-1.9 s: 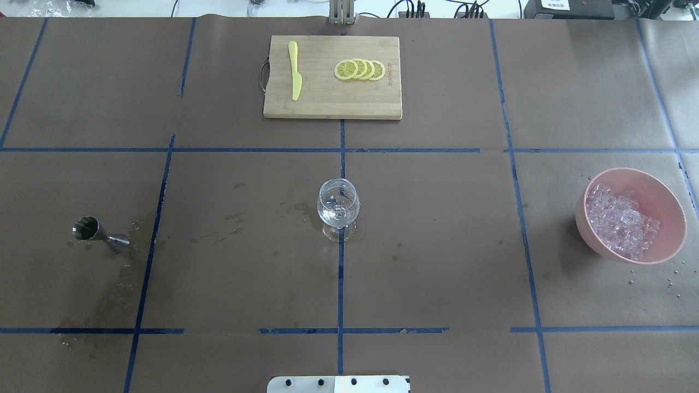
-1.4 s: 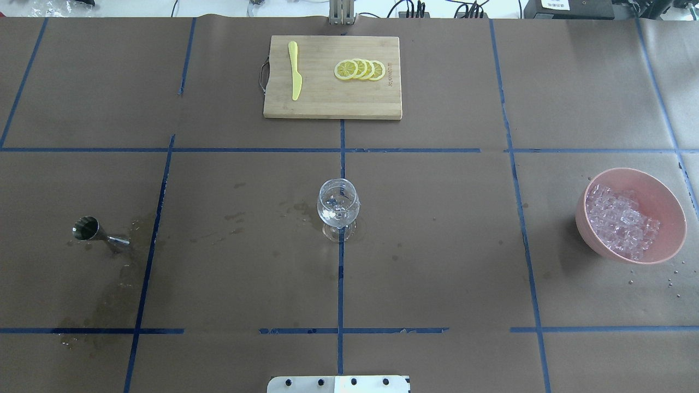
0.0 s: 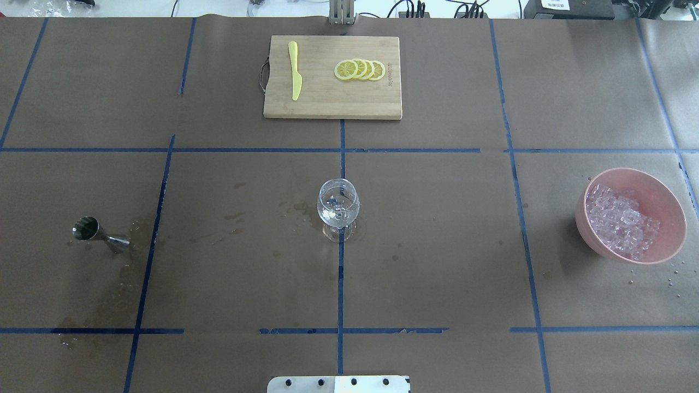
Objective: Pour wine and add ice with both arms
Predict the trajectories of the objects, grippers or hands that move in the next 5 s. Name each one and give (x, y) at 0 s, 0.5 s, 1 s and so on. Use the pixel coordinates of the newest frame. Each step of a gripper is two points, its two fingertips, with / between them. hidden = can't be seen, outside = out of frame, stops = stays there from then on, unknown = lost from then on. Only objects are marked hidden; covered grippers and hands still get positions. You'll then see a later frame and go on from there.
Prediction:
robot's left gripper: outside outside outside/(31, 196) (19, 218)/(52, 233) (51, 234)/(84, 249) (69, 242)/(106, 255) (75, 236)/(117, 246) (80, 232)/(122, 237) (81, 228)/(122, 230) (90, 226)/(126, 228) (104, 224)/(117, 225)

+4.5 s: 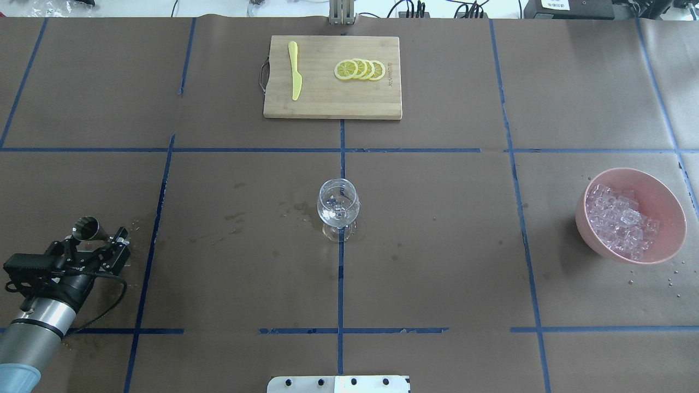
steel jigger: (100, 235) (100, 234) (100, 229) (120, 223) (176, 215) (233, 207) (280, 200) (300, 197) (306, 191) (305, 185) (302, 178)
robot's left gripper: (91, 226)/(126, 228) (104, 224)/(117, 225) (107, 222)/(116, 223) (133, 211)/(143, 213) (200, 199)/(210, 202) (243, 191)/(253, 196) (273, 188)/(283, 194) (288, 182)/(297, 189) (294, 175)/(301, 184) (295, 169)/(299, 178) (295, 162)/(298, 172)

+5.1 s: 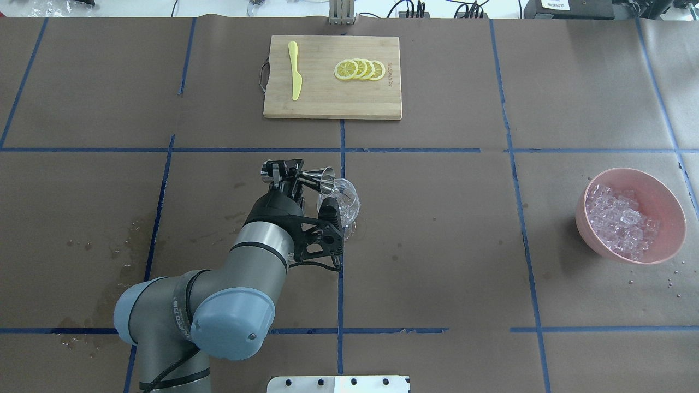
steel jigger: (301, 177) (301, 173) (299, 174) (296, 170) (262, 174) (193, 188) (139, 200) (98, 212) (77, 214) (76, 219) (78, 225)
robot's left gripper: (295, 161)/(297, 171) (298, 158)/(298, 168) (297, 159)/(295, 169) (293, 153)/(293, 163) (261, 160)/(268, 169) (202, 175)/(211, 182) (135, 196)/(145, 200) (103, 209)/(112, 211) (85, 209)/(94, 210) (87, 216)/(96, 217) (90, 222)/(100, 223)

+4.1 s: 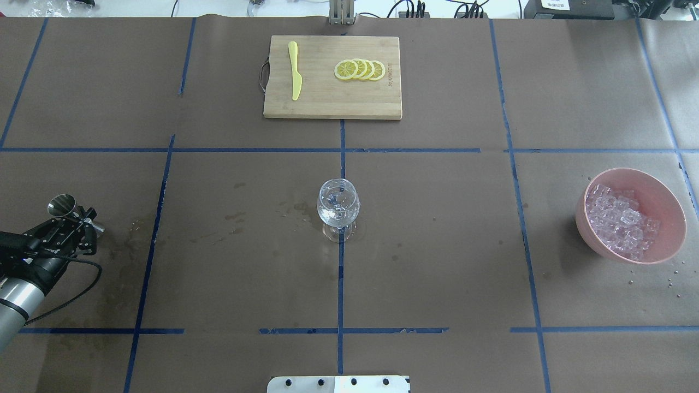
steel jigger: (74, 214) (76, 220) (79, 226) (81, 232) stops
robot's left gripper: (84, 209)/(93, 211) (88, 218)/(98, 219) (91, 222)/(100, 224) (88, 224)/(103, 226) (85, 225)/(108, 229) (78, 231)/(118, 240) (64, 243)/(103, 254) (37, 261)/(75, 278) (4, 265)/(40, 285) outside outside
robot's right gripper: outside outside outside outside outside outside outside outside (675, 158)/outside (642, 190)/(682, 192) (620, 200)/(662, 206)

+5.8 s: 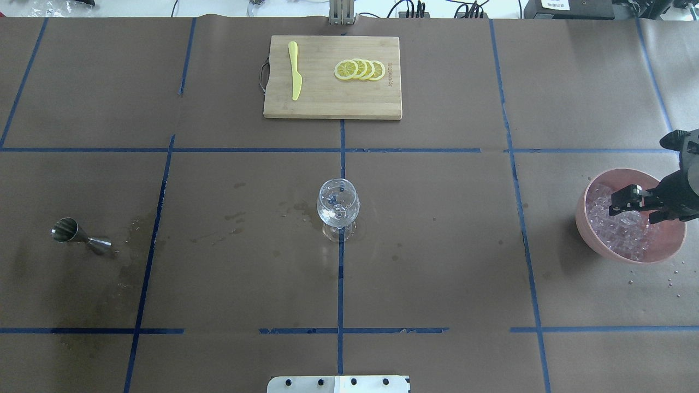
clear ice cube: (630, 217) (629, 217) (622, 213) (534, 172) (421, 174) (348, 177) (338, 188) (338, 204) stops
robot's right gripper: (609, 213)/(647, 220) (617, 217)/(629, 219) (606, 199)/(617, 202) (523, 165)/(533, 170) (396, 172)/(407, 178) (336, 173)/(348, 180) (328, 180)/(340, 187) (321, 167)/(364, 193) (402, 137)/(443, 163) (514, 133)/(556, 145) (608, 136)/(653, 137)

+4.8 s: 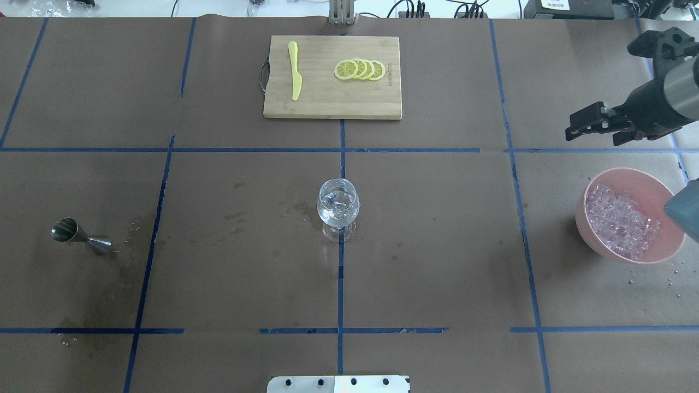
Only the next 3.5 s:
robot's right gripper: (569, 137)/(613, 141) (656, 140)/outside outside outside outside outside stops

